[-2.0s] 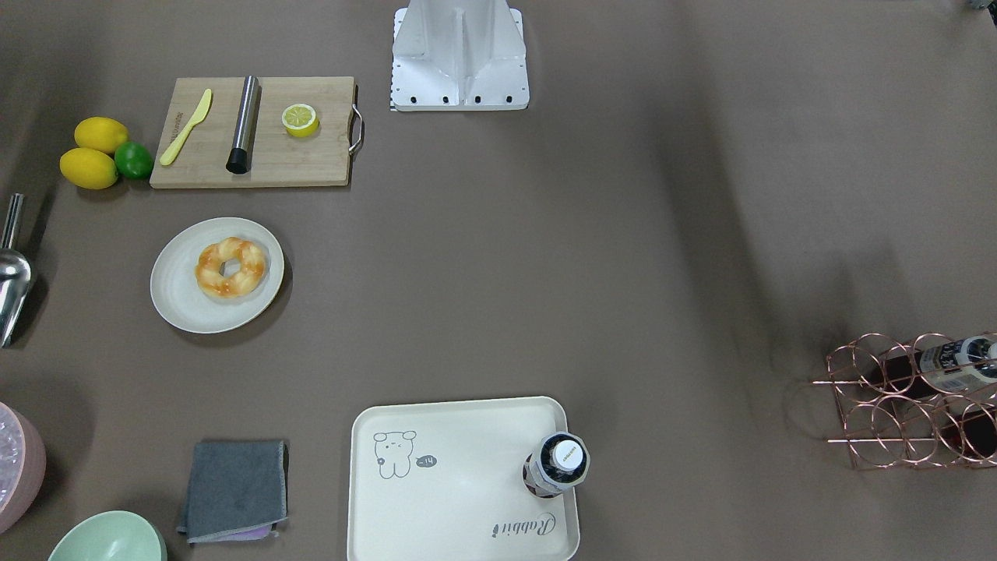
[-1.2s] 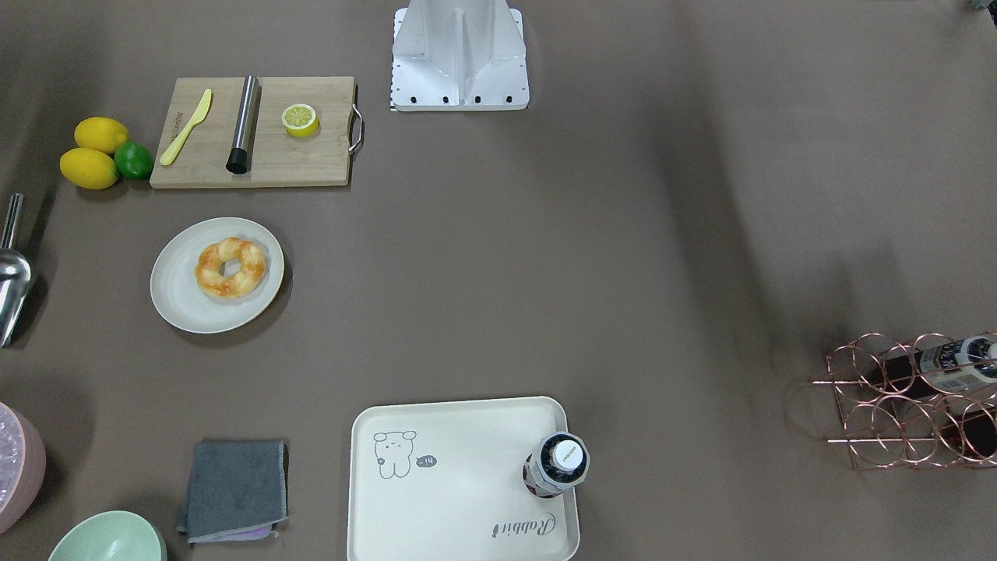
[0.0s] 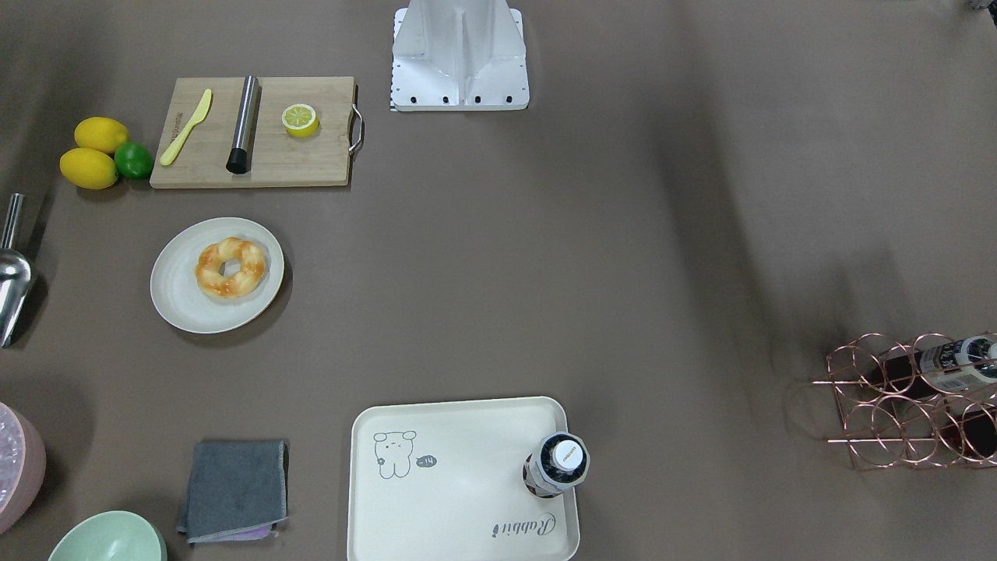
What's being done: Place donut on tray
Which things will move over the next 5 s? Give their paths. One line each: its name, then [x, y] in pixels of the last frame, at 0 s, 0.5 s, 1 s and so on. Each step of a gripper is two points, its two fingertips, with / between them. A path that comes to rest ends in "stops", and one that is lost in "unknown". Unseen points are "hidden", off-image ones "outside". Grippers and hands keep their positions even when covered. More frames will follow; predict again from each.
white round plate: [217, 274] [217, 274] [217, 274] [217, 274] [217, 274] [219, 274] [226, 274] [234, 274] [250, 301] [289, 352] [383, 453]
golden donut: [231, 268] [231, 268] [231, 268] [231, 268] [231, 268] [233, 268] [240, 267] [248, 267] [265, 292] [305, 343] [398, 445]
black robot gripper: outside outside outside outside outside [152, 269]/[152, 265] [169, 262]/[169, 259] [185, 255]/[185, 253] [201, 277]/[201, 274] [241, 319]/[241, 316] [337, 402]/[339, 397]

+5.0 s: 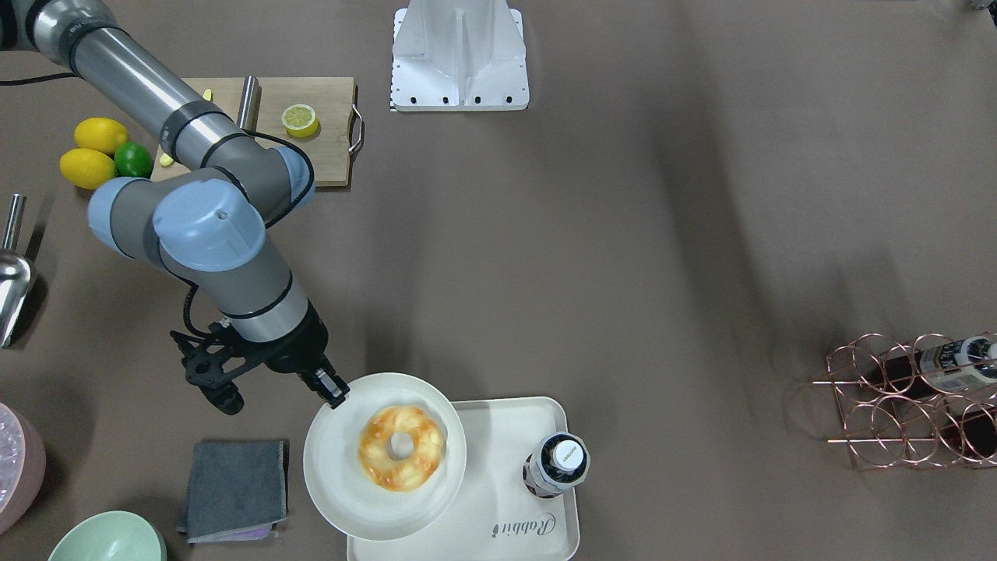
white round plate: [385, 455] [402, 470] [419, 485] [425, 491] stops
golden donut: [400, 447] [414, 467] [428, 487] [433, 494] stops
black robot gripper: [340, 404]/[341, 399] [359, 415]/[362, 407] [378, 426]/[383, 416] outside outside outside outside outside outside outside outside

